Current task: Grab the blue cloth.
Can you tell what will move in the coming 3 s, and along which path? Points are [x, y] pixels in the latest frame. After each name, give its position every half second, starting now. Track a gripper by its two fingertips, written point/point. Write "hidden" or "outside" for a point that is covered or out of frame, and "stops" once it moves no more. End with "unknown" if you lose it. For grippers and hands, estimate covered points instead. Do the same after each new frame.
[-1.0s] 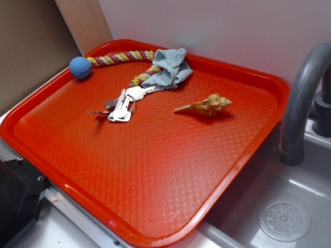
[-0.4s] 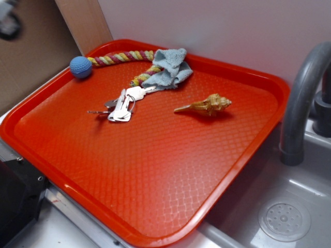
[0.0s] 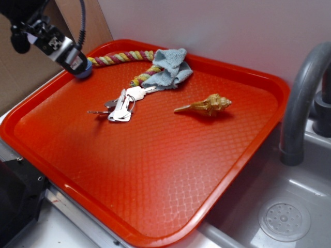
light blue cloth: [168, 70] [168, 70] [168, 70] [169, 71] [169, 72] [165, 76] [158, 82]
bunch of silver keys: [123, 104] [123, 104] [123, 104] [123, 104] [123, 104] [119, 107] [113, 111]
black robot gripper: [79, 69]/[22, 50] [92, 69]/[42, 52] [168, 90]/[130, 74] [180, 84]/[143, 70] [192, 78]/[156, 67] [184, 79]/[152, 69] [163, 84]/[138, 75]

